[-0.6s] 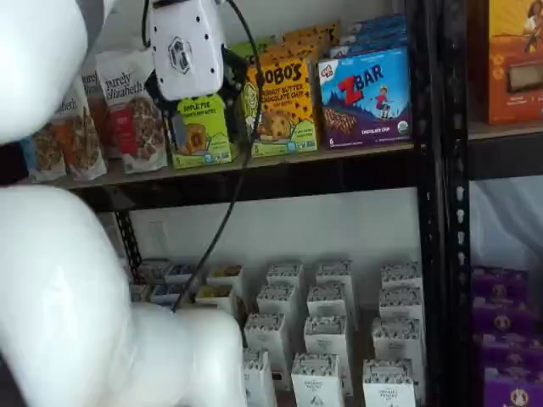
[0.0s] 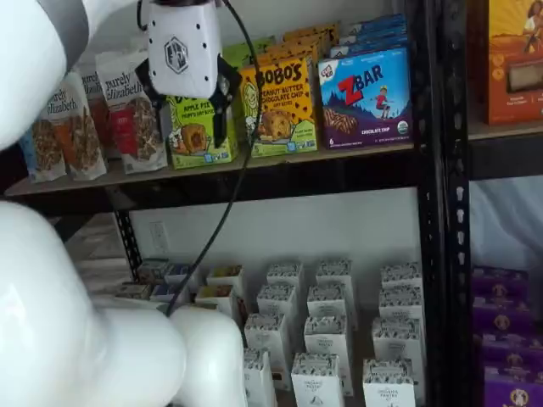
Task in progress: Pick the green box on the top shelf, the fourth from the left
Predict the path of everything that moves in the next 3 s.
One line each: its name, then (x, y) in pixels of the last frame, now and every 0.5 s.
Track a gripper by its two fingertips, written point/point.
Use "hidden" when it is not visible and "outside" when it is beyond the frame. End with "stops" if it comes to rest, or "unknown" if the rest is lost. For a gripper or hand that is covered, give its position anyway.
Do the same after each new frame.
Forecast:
white gripper with black fingers: (163, 142)/(217, 148) (164, 138)/(218, 139) (165, 130)/(217, 128) (166, 122)/(214, 118) (170, 113)/(214, 108) (176, 102)/(218, 98) (182, 93)/(222, 89)

